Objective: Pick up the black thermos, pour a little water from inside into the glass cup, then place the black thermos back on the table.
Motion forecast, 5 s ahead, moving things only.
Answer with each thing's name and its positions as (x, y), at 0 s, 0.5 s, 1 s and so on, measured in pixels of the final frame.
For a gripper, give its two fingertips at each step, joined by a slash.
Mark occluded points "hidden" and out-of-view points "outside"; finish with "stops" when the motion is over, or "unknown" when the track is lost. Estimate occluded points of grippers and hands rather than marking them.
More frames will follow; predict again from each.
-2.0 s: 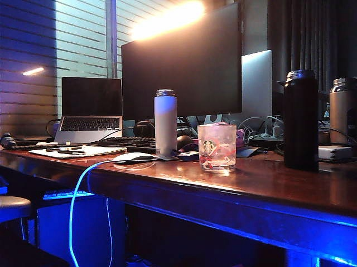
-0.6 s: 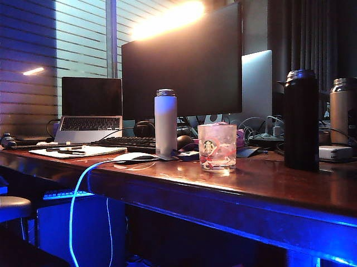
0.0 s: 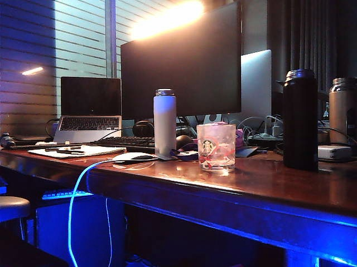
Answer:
robot's right gripper: outside outside (355, 83)/(356, 83) (329, 91)/(350, 94) (301, 109)/(338, 111) (296, 124)/(331, 124) (286, 117)/(319, 117) (281, 120)/(313, 120) (273, 122)/(305, 123) (282, 121)/(314, 121) (284, 121)/(308, 121)

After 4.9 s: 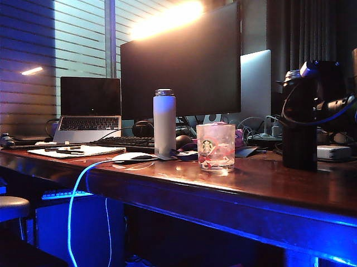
black thermos: (301, 120) (301, 120) (288, 107) (276, 108) (270, 109) (265, 112) (267, 119) (268, 121) (269, 117) (268, 114) (267, 113)
robot's right gripper: (284, 121)/(310, 121) (285, 120)/(308, 120) (283, 95)/(307, 95) (259, 113)/(284, 108) (258, 111)/(280, 101) (249, 121)/(268, 107) (255, 130)/(270, 112) (260, 132)/(272, 111) (259, 131)/(266, 108) (262, 130)/(264, 106) (261, 125)/(263, 101)

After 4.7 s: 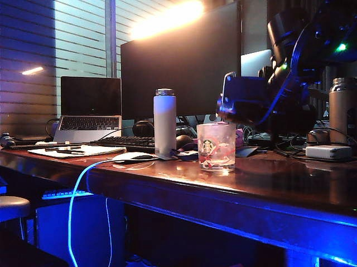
black thermos: (267, 113) (267, 112) (267, 112) (267, 112) (267, 112) (265, 112) (263, 112) (269, 107) (288, 94) (290, 103) (290, 112)
robot's right gripper: (262, 127)/(263, 103) (261, 126)/(263, 101) (262, 127)/(262, 102) (263, 127)/(262, 102) (263, 126)/(262, 102) (259, 127)/(259, 102) (253, 126)/(261, 104) (258, 111)/(277, 96) (275, 94)/(300, 88) (275, 104)/(299, 103) (274, 118)/(298, 117)

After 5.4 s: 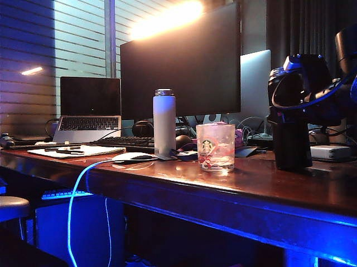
robot's right gripper: (274, 120)/(299, 119) (270, 122)/(302, 121) (271, 112)/(303, 112) (296, 79)/(331, 80) outside outside outside outside stops

